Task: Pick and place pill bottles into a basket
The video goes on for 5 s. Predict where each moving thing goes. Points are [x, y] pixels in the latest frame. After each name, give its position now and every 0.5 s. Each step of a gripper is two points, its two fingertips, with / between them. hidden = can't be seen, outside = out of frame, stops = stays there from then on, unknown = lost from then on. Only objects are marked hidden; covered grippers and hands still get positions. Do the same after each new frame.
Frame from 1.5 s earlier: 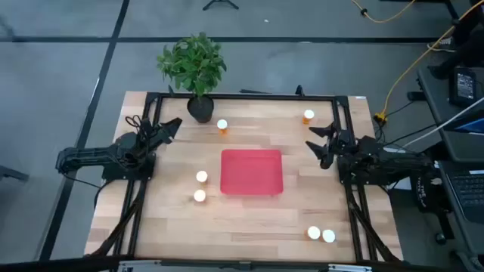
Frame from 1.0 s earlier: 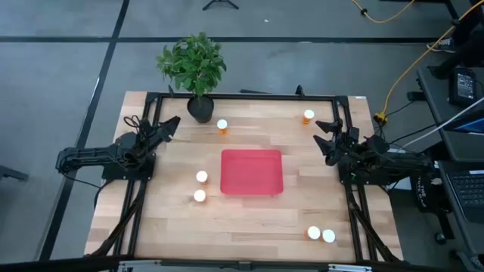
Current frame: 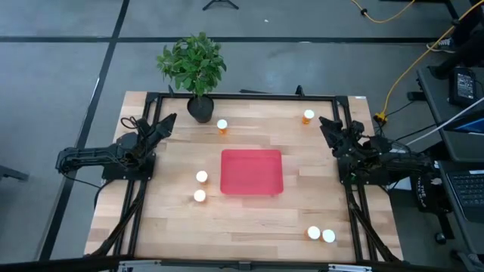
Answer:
robot's left gripper: [174, 115]/[177, 114] [178, 118]/[185, 123] [171, 113]/[179, 117] [178, 118]/[185, 123] [185, 123]/[190, 132] stops
robot's right gripper: [320, 125]/[320, 117] [320, 123]/[321, 115] [321, 123]/[321, 116] [315, 101]/[326, 88] [303, 99]/[316, 85] [299, 118]/[312, 107] [307, 119]/[319, 108] [303, 122]/[314, 111] [303, 121]/[313, 110] [305, 120]/[312, 113] [306, 123]/[311, 117]

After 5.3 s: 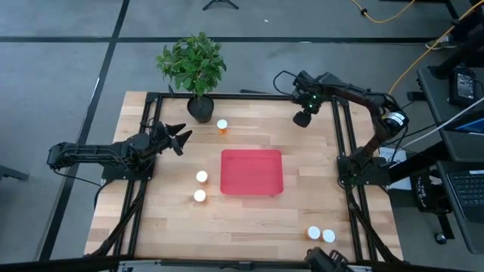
orange pill bottle with white cap: hidden [272, 119] hidden hidden hidden [274, 160] stops
robot's left gripper: [186, 125]/[193, 131] [189, 127]/[194, 135] [194, 135]/[197, 145] [194, 136]/[197, 147] [194, 135]/[197, 145] [193, 134]/[197, 146] [184, 122]/[188, 137] [196, 115]/[198, 135] [211, 118]/[213, 135] [222, 122]/[224, 138] [218, 113]/[222, 129]
robot's right gripper: [301, 121]/[306, 115] [274, 125]/[278, 117] [262, 163]/[266, 154] [273, 172]/[277, 163] [273, 161]/[277, 153] [269, 165]/[277, 152] [253, 114]/[261, 97] [272, 106]/[283, 91] [292, 111]/[303, 99] stops

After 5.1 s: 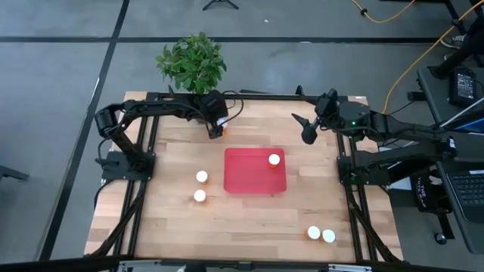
orange pill bottle with white cap: [222, 125] [222, 127] [223, 127] [223, 127] hidden [242, 134] hidden [235, 158] [232, 159] stops
robot's left gripper: [220, 113]/[223, 128] [219, 118]/[222, 134] [221, 121]/[224, 137] [222, 122]/[224, 135] [225, 123]/[226, 131] [247, 120]/[246, 130] [242, 145]/[239, 155] [236, 149]/[236, 159] [231, 154]/[232, 164] [239, 128]/[241, 147] [205, 108]/[216, 128]
robot's right gripper: [292, 114]/[302, 98] [292, 113]/[302, 98] [292, 113]/[302, 98] [292, 113]/[302, 98] [292, 113]/[302, 98] [291, 114]/[301, 100] [286, 116]/[295, 102] [283, 120]/[291, 103] [283, 123]/[290, 106] [283, 129]/[288, 112] [298, 161]/[298, 143]

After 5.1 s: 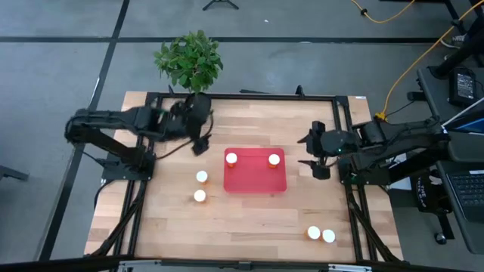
orange pill bottle with white cap: [202, 178] [202, 178] [202, 178] [202, 178] [202, 178] [202, 177] [203, 177] [210, 170] [223, 153] [240, 159] [249, 159]
robot's left gripper: [200, 117]/[210, 136] [192, 153]/[200, 171] [198, 164]/[202, 183] [199, 165]/[204, 182] [200, 169]/[205, 185] [206, 173]/[209, 185] [207, 175]/[210, 183] [212, 166]/[213, 174] [230, 152]/[230, 161] [252, 161]/[251, 170] [252, 157]/[252, 166]
robot's right gripper: [298, 160]/[298, 142] [293, 144]/[296, 126] [291, 143]/[295, 125] [291, 143]/[295, 125] [292, 143]/[295, 125] [292, 143]/[295, 125] [291, 143]/[295, 125] [292, 143]/[295, 125] [293, 144]/[296, 125] [295, 145]/[298, 127] [295, 147]/[297, 128]

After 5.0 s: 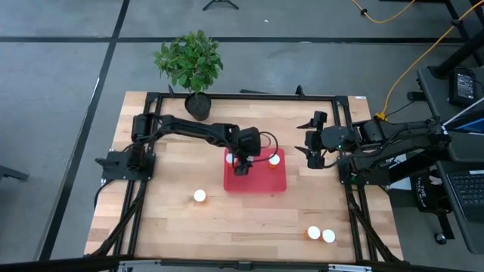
orange pill bottle with white cap: [200, 196] [200, 196] [200, 196] [200, 196] [200, 196] hidden hidden hidden [228, 161] [238, 177] [243, 181]
robot's left gripper: [252, 157]/[252, 166] [255, 144]/[253, 161] [223, 136]/[217, 157] [204, 176]/[199, 195] [203, 184]/[201, 203] [202, 185]/[201, 203] [204, 186]/[204, 196] [210, 167]/[210, 178] [228, 158]/[226, 168] [240, 175]/[236, 184] [242, 174]/[237, 184]
robot's right gripper: [295, 147]/[297, 128] [295, 147]/[297, 129] [293, 142]/[296, 123] [290, 135]/[294, 117] [289, 137]/[293, 119] [289, 138]/[293, 119] [289, 138]/[293, 119] [289, 138]/[293, 119] [290, 138]/[293, 120] [293, 140]/[296, 122] [292, 143]/[296, 125]

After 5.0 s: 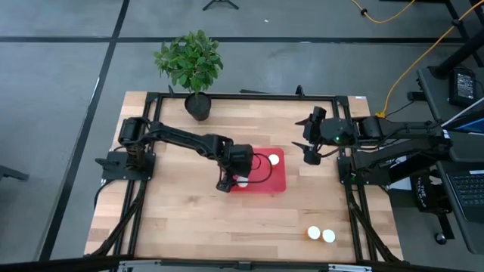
robot's left gripper: [242, 174]/[237, 184] [238, 150]/[232, 166] [223, 118]/[224, 137] [219, 117]/[217, 137] [219, 122]/[215, 141] [219, 121]/[215, 141] [219, 121]/[216, 141] [219, 121]/[216, 140] [219, 121]/[216, 141] [219, 121]/[215, 141] [221, 125]/[216, 144]
robot's right gripper: [292, 143]/[296, 125] [291, 151]/[294, 133] [296, 191]/[298, 174] [300, 223]/[308, 208] [300, 235]/[312, 224] [310, 237]/[323, 226] [309, 237]/[322, 225] [307, 242]/[320, 230] [306, 238]/[313, 230] [306, 236]/[313, 228] [292, 203]/[298, 195]

